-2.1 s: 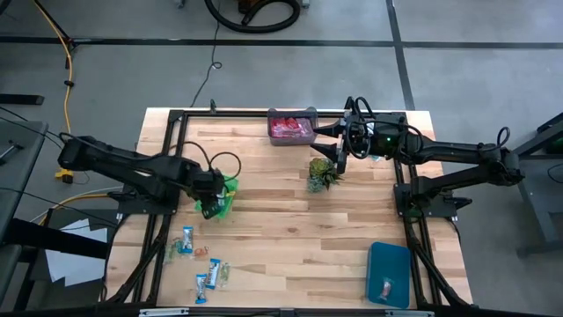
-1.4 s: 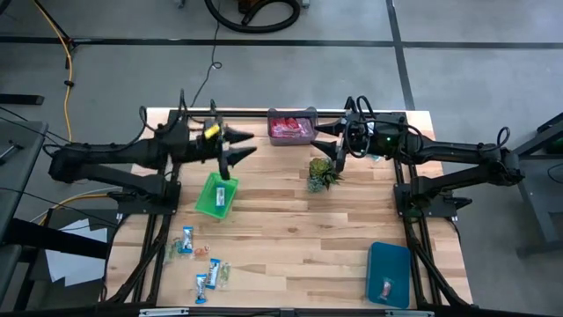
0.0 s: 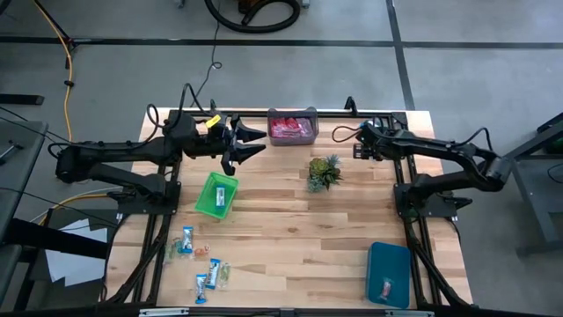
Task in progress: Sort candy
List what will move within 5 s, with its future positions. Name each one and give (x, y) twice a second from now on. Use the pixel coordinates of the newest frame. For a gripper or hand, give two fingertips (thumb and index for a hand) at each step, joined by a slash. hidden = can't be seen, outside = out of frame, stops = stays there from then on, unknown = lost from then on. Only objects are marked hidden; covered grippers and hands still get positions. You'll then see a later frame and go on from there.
green candy in clear wrapper: hidden hidden hidden hidden (327, 144) (317, 166) (318, 179) hidden hidden hidden hidden
robot's left gripper: (267, 134)/(266, 145) (267, 135)/(266, 146) (266, 133)/(266, 143) (262, 121)/(261, 130) (267, 144)/(265, 156) (267, 149)/(266, 162) stops
robot's right gripper: (367, 153)/(380, 154) (368, 158)/(380, 156) (370, 158)/(371, 157) (348, 132)/(348, 132) (322, 154)/(322, 154) (316, 157)/(316, 157) (335, 226)/(335, 226) (384, 290)/(384, 290) (384, 275)/(384, 275) (385, 282)/(392, 272) (338, 213)/(344, 205)

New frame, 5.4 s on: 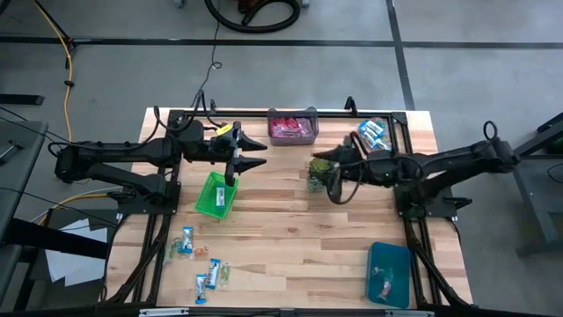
blue and white wrapped candy: (201, 288) (201, 288) (201, 288) (201, 288) (201, 288) (197, 288) (193, 288) (198, 282) (236, 187) (235, 168) (219, 177)
robot's left gripper: (267, 148)/(266, 160) (267, 147)/(267, 159) (267, 148)/(267, 160) (208, 240)/(212, 247) (190, 289)/(201, 291) (193, 288)/(205, 290) (188, 288)/(197, 290) (198, 290)/(198, 290) (245, 181)/(245, 181) (245, 170)/(245, 170) (205, 188)/(205, 188)
robot's right gripper: (308, 171)/(313, 156) (303, 166)/(307, 150) (303, 166)/(307, 150) (305, 168)/(310, 153) (307, 162)/(312, 148) (308, 156)/(314, 143) stops

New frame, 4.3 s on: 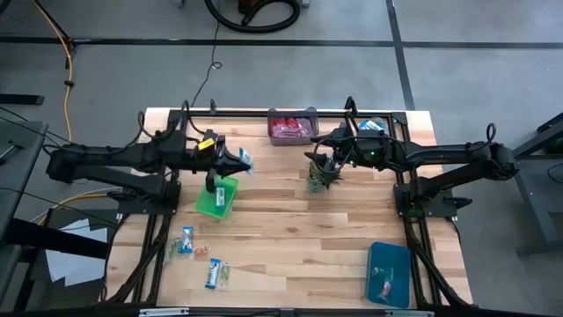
blue and white wrapped candy: (246, 162) (219, 177) hidden hidden hidden hidden hidden (215, 196) stops
robot's left gripper: (250, 165)/(250, 165) (218, 181)/(218, 181) (212, 192)/(212, 193) (215, 195)/(216, 195) (213, 198)/(214, 199) (211, 198)/(216, 201) (210, 193)/(218, 196) (253, 145)/(255, 150) (263, 138)/(261, 147) (267, 151)/(267, 161) (267, 149)/(267, 160)
robot's right gripper: (305, 153)/(311, 140) (305, 154)/(311, 141) (306, 154)/(311, 142) (307, 156)/(313, 144) (307, 157)/(313, 145) (308, 157)/(313, 145) (308, 157)/(313, 145) (308, 157)/(313, 145) (307, 156)/(313, 145) (302, 157)/(304, 145) (322, 118)/(333, 110)

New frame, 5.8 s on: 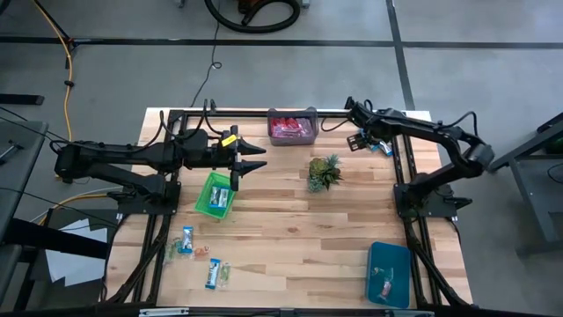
blue and white wrapped candy: hidden hidden hidden hidden (300, 137) (291, 146) (282, 155) (282, 158) (281, 161) (244, 153) hidden
robot's left gripper: (266, 152)/(267, 162) (266, 152)/(267, 162) (266, 152)/(267, 162) (266, 152)/(267, 162) (266, 150)/(267, 161) (267, 145)/(268, 158) (279, 147)/(280, 162) (282, 151)/(282, 165) (281, 157)/(281, 158) (235, 159)/(235, 159) (213, 177)/(213, 177)
robot's right gripper: (363, 143)/(376, 139) (363, 147)/(375, 142) (366, 145)/(368, 145) (343, 130)/(343, 129) (300, 146)/(300, 146) (284, 156)/(284, 155) (283, 162)/(283, 162) (283, 166)/(283, 166) (284, 168)/(284, 163) (293, 152)/(298, 140) (294, 149)/(300, 138)

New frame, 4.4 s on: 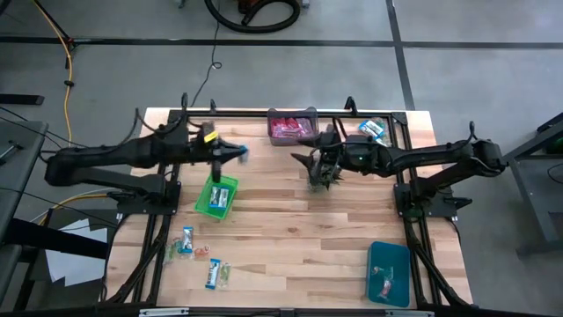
blue and white wrapped candy: (244, 153) hidden hidden (211, 198) stops
blue and white wrapped candy: (384, 145) hidden hidden hidden hidden hidden hidden (384, 145) hidden hidden (355, 127)
person's left hand: outside (547, 291)/(538, 293) (528, 194)/(517, 195) (505, 158)/(497, 161) (459, 92)/(453, 97) (426, 71)/(422, 77) (392, 50)/(390, 57) (359, 29)/(359, 37) (320, 2)/(322, 7) outside (288, 5)/(293, 8)
robot's left gripper: (245, 150)/(245, 150) (212, 178)/(212, 178) (220, 191)/(220, 191) (217, 192)/(219, 192) (210, 184)/(218, 189) (243, 157)/(247, 165) (253, 145)/(256, 155) (252, 146)/(256, 156) (252, 142)/(256, 151) (252, 142)/(256, 151) (251, 137)/(255, 147)
robot's right gripper: (292, 154)/(297, 141) (294, 149)/(300, 138) (295, 150)/(301, 139) (295, 151)/(301, 140) (295, 151)/(301, 140) (295, 148)/(301, 137) (322, 133)/(333, 128) (371, 147)/(383, 144) (377, 149)/(389, 148) (381, 151)/(383, 151) (358, 151)/(358, 151)

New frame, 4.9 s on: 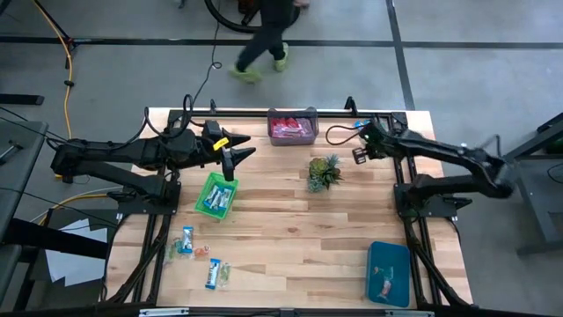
blue and white wrapped candy: (362, 124) (325, 138) (283, 158) (277, 162) (263, 161) (235, 166) hidden hidden hidden hidden (228, 194)
person's left hand: (299, 4)/(304, 6) (245, 12)/(248, 17) outside outside outside outside outside outside outside outside outside
robot's left gripper: (251, 138)/(255, 148) (256, 136)/(260, 148) (281, 152)/(281, 165) (281, 161)/(280, 173) (278, 162)/(278, 163) (233, 167)/(233, 167) (217, 187)/(217, 187) (223, 196)/(223, 196) (226, 198)/(229, 199) (223, 193)/(231, 196) (240, 132)/(242, 138)
robot's right gripper: (369, 151)/(369, 151) (323, 145)/(323, 145) (285, 161)/(285, 161) (276, 168)/(276, 167) (276, 168)/(277, 161) (287, 155)/(291, 142) (291, 149)/(296, 138) stops

